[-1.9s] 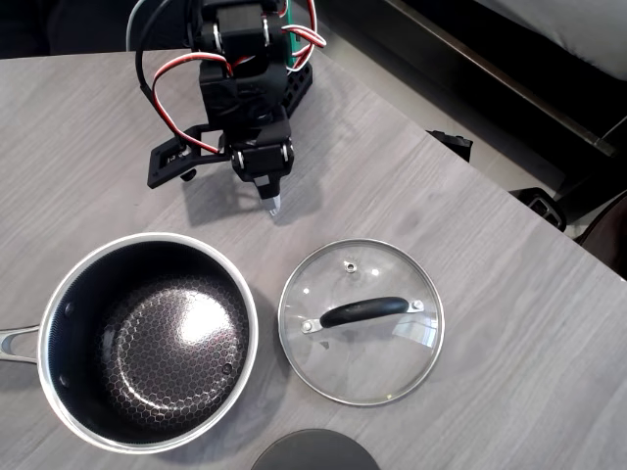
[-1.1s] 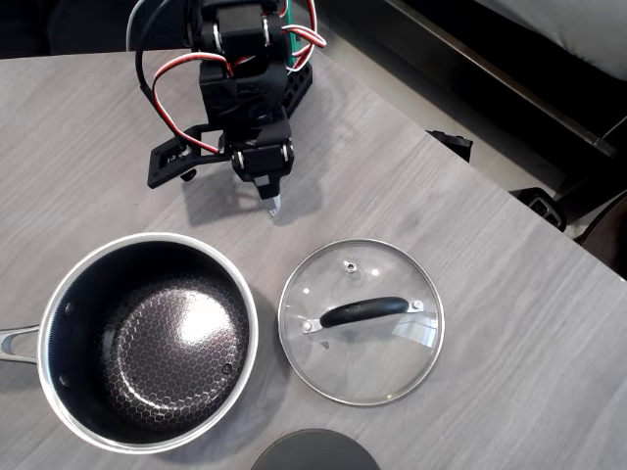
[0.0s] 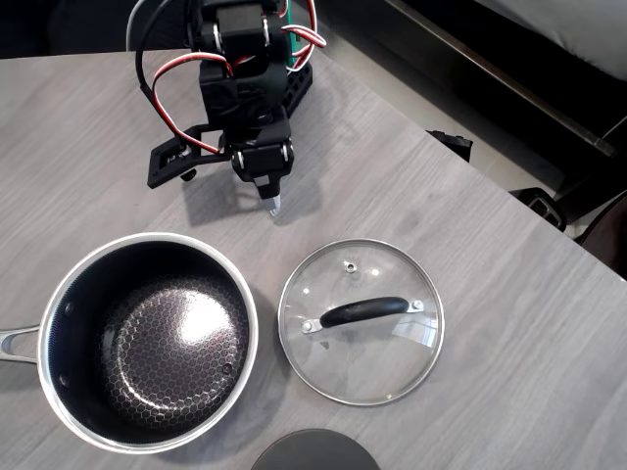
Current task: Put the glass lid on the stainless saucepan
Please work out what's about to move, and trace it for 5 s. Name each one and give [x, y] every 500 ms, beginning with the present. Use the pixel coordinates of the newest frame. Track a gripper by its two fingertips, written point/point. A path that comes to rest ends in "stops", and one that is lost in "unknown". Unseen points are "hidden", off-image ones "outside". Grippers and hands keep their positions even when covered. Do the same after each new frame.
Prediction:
glass lid with black handle: [362, 321] [362, 321] [362, 321] [362, 321] [362, 321] [362, 321] [361, 318] [364, 306] [384, 298] [384, 295] [303, 308]
gripper: [271, 207]/[271, 207] [271, 207]/[271, 207] [282, 205]/[282, 205] [313, 212]/[313, 212] [353, 262]/[355, 277] [356, 271]/[363, 326] [361, 284]/[367, 338] [368, 287]/[368, 290] [384, 282]/[385, 284] [408, 267]/[408, 269] [299, 293]/[299, 295]

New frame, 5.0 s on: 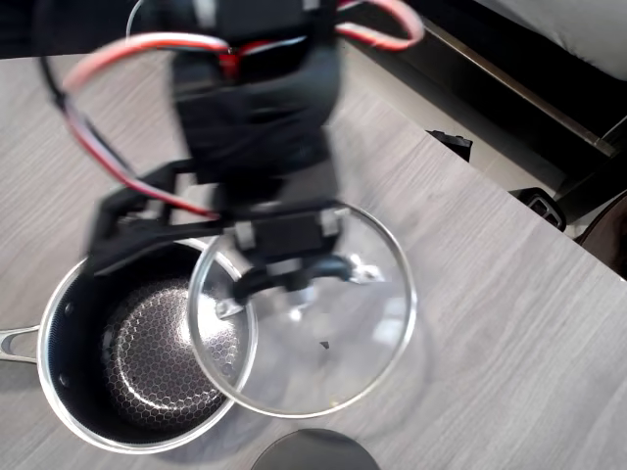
glass lid with black handle: [303, 308] [246, 321] [189, 334] [132, 347] [140, 344] [148, 341] stops
gripper: [299, 293]/[299, 295] [168, 328]/[167, 330] [142, 354]/[141, 356] [125, 352]/[124, 354] [138, 344]/[137, 346] [142, 342]/[139, 348] [146, 322]/[135, 348] [198, 218]/[195, 225] [259, 177]/[259, 177] [263, 199]/[263, 199] [250, 206]/[250, 206]

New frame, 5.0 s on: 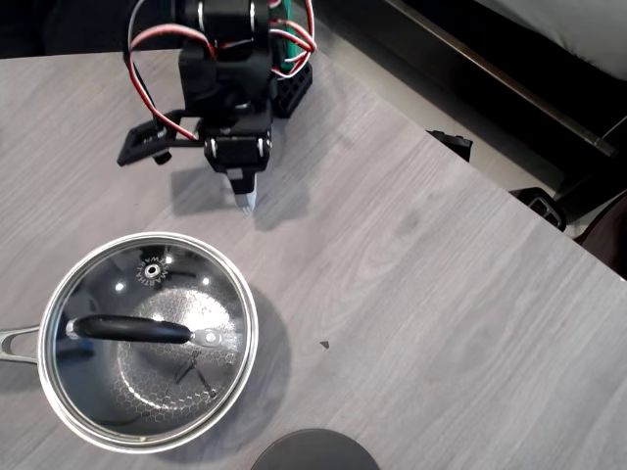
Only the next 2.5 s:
gripper: [250, 206]/[250, 206] [263, 207]/[263, 207] stops

